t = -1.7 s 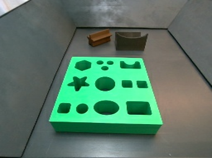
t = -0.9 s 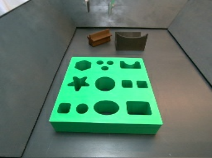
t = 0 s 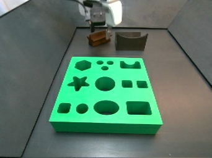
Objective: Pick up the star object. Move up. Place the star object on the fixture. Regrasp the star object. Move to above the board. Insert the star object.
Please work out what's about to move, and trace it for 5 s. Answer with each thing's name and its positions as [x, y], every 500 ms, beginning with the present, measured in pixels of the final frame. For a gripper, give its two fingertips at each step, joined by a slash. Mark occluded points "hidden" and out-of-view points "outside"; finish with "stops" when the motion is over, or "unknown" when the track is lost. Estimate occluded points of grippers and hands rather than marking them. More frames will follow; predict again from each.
brown star-shaped peg: [100, 38] [100, 38] [100, 38] [99, 38] [99, 34] [99, 25] [99, 13] [99, 2] [104, 5] [113, 11] [123, 18]
gripper: [108, 39]/[94, 34] [105, 47]/[93, 41] [101, 45]/[96, 43] [101, 45]/[95, 42] [101, 43]/[96, 40] [101, 33]/[95, 30] [101, 21]/[95, 19] [101, 6]/[94, 5] [107, 13]/[99, 12] [118, 20]/[109, 20] [128, 25]/[119, 26]

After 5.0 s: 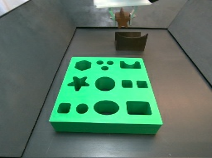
brown star-shaped peg: [123, 18] [133, 6] [134, 2] [133, 4] [132, 14] [132, 28] [132, 30] [132, 32] stops
gripper: [128, 25]/[119, 26] [140, 14]/[130, 15] [140, 4]/[130, 5] [141, 4]/[130, 5] [138, 21]/[128, 21] [137, 36]/[128, 36] [137, 36]/[128, 36] [145, 29]/[124, 29] [148, 13]/[126, 13] [153, 2]/outside [152, 2]/outside

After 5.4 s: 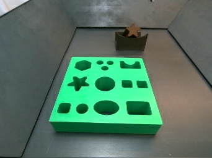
gripper: [151, 2]/outside [150, 1]/outside outside outside outside [142, 15]/[121, 15] [140, 28]/[121, 29] [140, 35]/[121, 35] [135, 35]/[126, 35] [141, 23]/[132, 23] [146, 7]/[135, 6]

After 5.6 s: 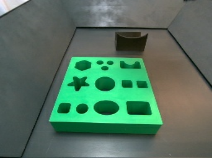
brown star-shaped peg: hidden hidden hidden hidden hidden [95, 17] [89, 36] [81, 47] [78, 55] [76, 61] [75, 65]
gripper: outside outside outside outside outside [102, 13]/[83, 11] [100, 36]/[84, 32] [85, 51]/[71, 47] [83, 62]/[70, 56] [79, 68]/[66, 62] [78, 69]/[67, 63]

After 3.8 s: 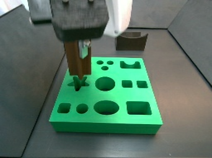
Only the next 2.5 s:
brown star-shaped peg: [78, 52] [77, 58] [75, 64] [76, 65] [78, 69] [79, 75]
gripper: [84, 57]/[70, 52] [82, 65]/[69, 59] [78, 69]/[66, 63] [78, 70]/[68, 62] [83, 73]/[72, 66] [82, 78]/[72, 71]

